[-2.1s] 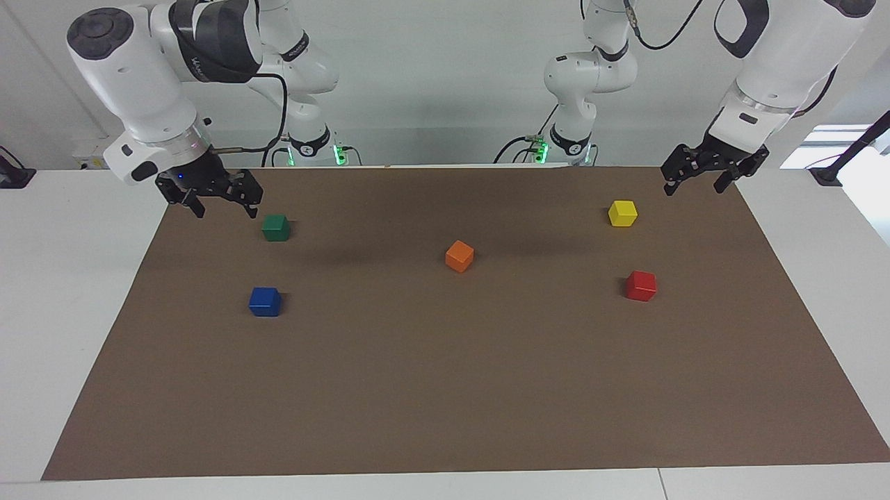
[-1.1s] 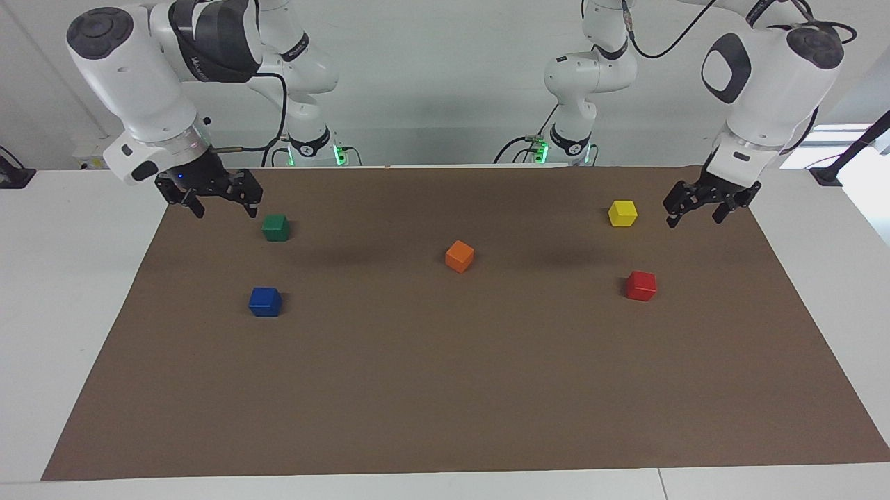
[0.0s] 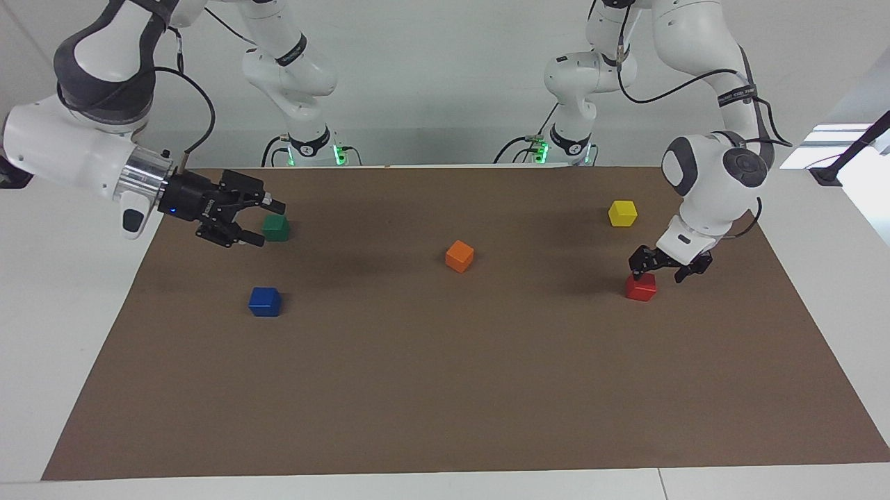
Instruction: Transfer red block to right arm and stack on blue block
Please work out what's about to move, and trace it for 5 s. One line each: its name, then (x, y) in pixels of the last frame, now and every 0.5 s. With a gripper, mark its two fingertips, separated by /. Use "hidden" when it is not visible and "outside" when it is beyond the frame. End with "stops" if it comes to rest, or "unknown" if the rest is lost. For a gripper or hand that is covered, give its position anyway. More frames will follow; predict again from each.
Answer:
red block: (641, 286) (641, 286) (641, 286) (643, 285) (628, 276) (584, 251) (524, 216) (462, 213) (442, 216) (434, 210) (430, 209)
robot's left gripper: (637, 279)/(676, 281) (629, 284)/(667, 287) (629, 288)/(661, 291) (629, 288)/(649, 289) (624, 278)/(641, 272) (586, 262)/(592, 247) (534, 223)/(534, 202) (465, 223)/(459, 200) (448, 232)/(439, 209) (437, 222)/(431, 201) (435, 221)/(430, 201)
robot's right gripper: (265, 240)/(284, 211) (309, 232)/(294, 209) (367, 232)/(342, 215) (394, 223)/(364, 207) (400, 222)/(371, 206) (416, 232)/(391, 210) (416, 234)/(391, 211) (434, 225)/(410, 204) (435, 224)/(411, 203) (440, 223)/(415, 202) (443, 223)/(418, 202)

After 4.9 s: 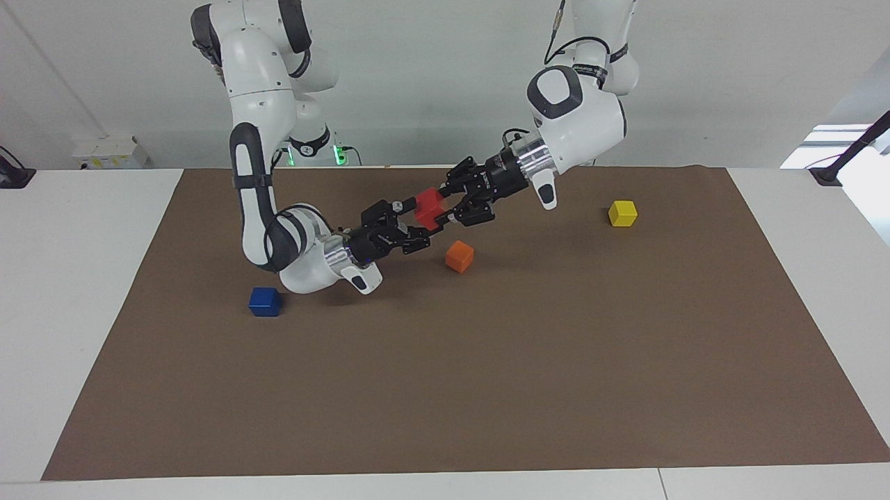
red block: (430, 208) (430, 210) (430, 210) (433, 210) (433, 210) (415, 211) (337, 225) (285, 236) (249, 249) (242, 268) (251, 285)
robot's left gripper: (435, 221)/(430, 201) (437, 223)/(431, 202) (438, 222)/(432, 200) (454, 230)/(443, 195) (539, 243)/(534, 215) (579, 229)/(602, 215) (637, 215)/(678, 213) (648, 175)/(692, 173) (649, 180)/(693, 177) (659, 184)/(703, 180) (661, 187)/(705, 183)
robot's right gripper: (442, 223)/(417, 202) (443, 219)/(429, 206) (444, 218)/(430, 205) (444, 219)/(431, 207) (444, 220)/(432, 208) (406, 213)/(406, 201) (333, 234)/(346, 227) (270, 242)/(293, 242) (231, 246)/(258, 247) (234, 279)/(259, 280) (240, 292)/(264, 293)

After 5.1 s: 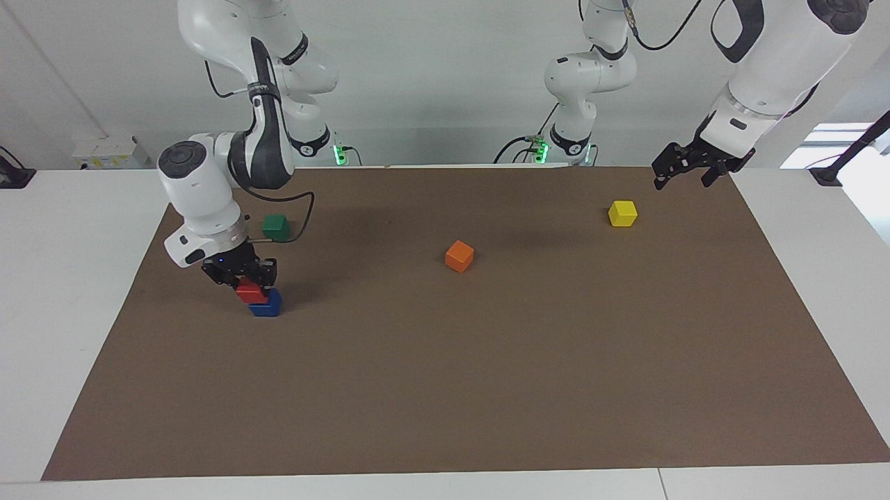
robot's left gripper: (661, 188)/(705, 185) (650, 200)/(696, 198) stops
robot's right gripper: (239, 292)/(262, 293) (239, 292)/(262, 293) (242, 293)/(265, 294) (243, 293)/(266, 294) (243, 293)/(267, 294) (243, 293)/(267, 294) (243, 293)/(267, 294) (238, 291)/(271, 293) (229, 284)/(270, 286) (213, 250)/(258, 251) (196, 218)/(245, 213)

